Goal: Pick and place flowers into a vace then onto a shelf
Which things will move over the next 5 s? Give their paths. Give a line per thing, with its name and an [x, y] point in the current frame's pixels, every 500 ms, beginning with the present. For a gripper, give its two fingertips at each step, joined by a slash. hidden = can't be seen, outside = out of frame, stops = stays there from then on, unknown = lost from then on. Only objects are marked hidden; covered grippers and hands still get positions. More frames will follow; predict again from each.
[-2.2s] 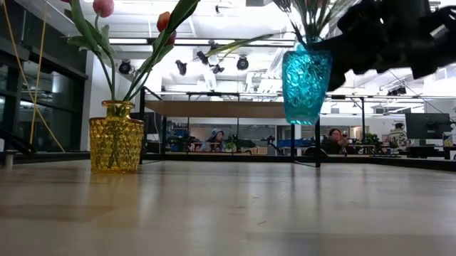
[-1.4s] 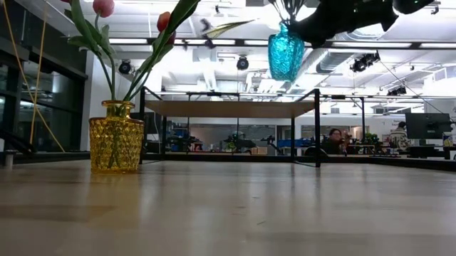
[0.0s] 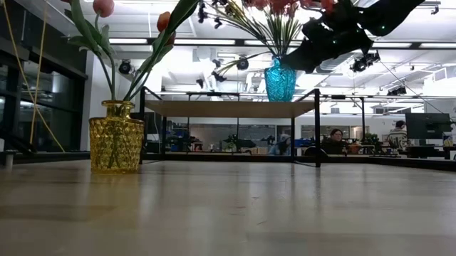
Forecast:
robot's right gripper: [278, 62]/[278, 66] [278, 62]/[278, 66] [276, 67]/[275, 71] [277, 68]/[277, 72] [278, 67]/[277, 74] [278, 66]/[277, 73] [279, 66]/[279, 73] [287, 70]/[288, 74] [289, 69]/[289, 75] [293, 78]/[294, 83] [297, 74]/[298, 77]

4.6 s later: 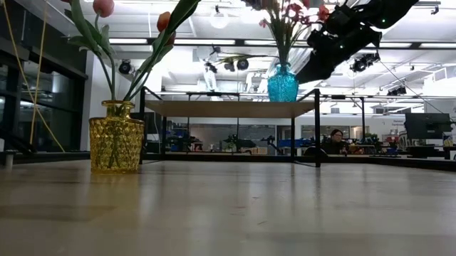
robot's left gripper: outside outside outside outside outside outside outside outside [29, 117]/[79, 115] [55, 126]/[105, 119] [75, 126]/[139, 109]
robot's right gripper: [293, 80]/[295, 84] [298, 75]/[299, 77] [313, 78]/[318, 77] [325, 55]/[335, 52] [331, 29]/[343, 24] outside outside outside stops

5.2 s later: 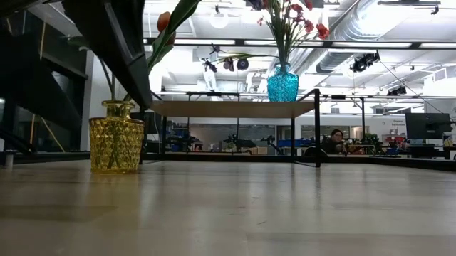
robot's left gripper: [73, 128]/[145, 108] [73, 129]/[150, 108] [84, 127]/[162, 101] [82, 119]/[163, 84] [74, 80]/[135, 69] [78, 91]/[133, 84] [95, 82]/[140, 79] [88, 95]/[130, 95] [96, 98]/[136, 100] [104, 109]/[143, 111] [114, 117]/[151, 117]

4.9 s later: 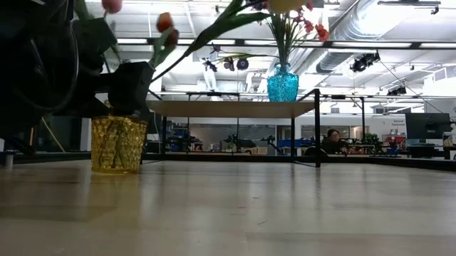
yellow glass vase with tulips: [118, 138] [117, 138] [116, 138] [115, 138] [120, 139] [125, 139] [129, 133] [141, 98] [166, 42] [172, 1] [169, 6]
robot's left gripper: [113, 117]/[150, 117] [116, 116]/[153, 117] [119, 116]/[155, 116] [112, 121]/[149, 123] [120, 121]/[153, 121] [129, 121]/[153, 121] [129, 119]/[153, 118] [142, 89]/[166, 89] [162, 37]/[185, 30] outside outside

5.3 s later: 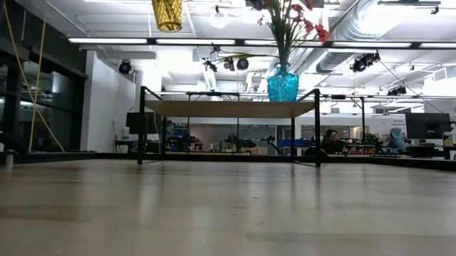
yellow glass vase with tulips: [167, 9] [172, 25] [181, 49] [185, 64] [185, 70] [185, 76] [186, 82] [186, 87] [188, 88] [191, 88] [192, 88]
robot's left gripper: [162, 1]/outside [163, 16]/[179, 14] [177, 47]/[193, 45] [177, 55]/[192, 55] [177, 62]/[192, 62] [179, 70]/[194, 70] [177, 81]/[193, 82] [179, 82]/[195, 83] [183, 84]/[199, 85] [185, 84]/[202, 85] [185, 85]/[203, 86]

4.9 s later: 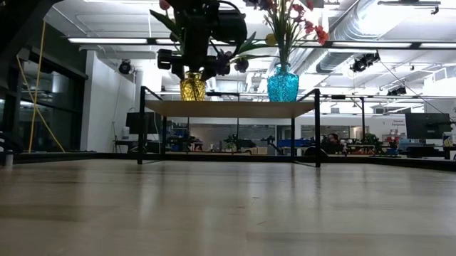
robot's left gripper: [185, 85]/[203, 86] [184, 83]/[206, 85] [181, 81]/[209, 84] [183, 79]/[210, 83] [181, 79]/[209, 82] [174, 77]/[202, 81] stops

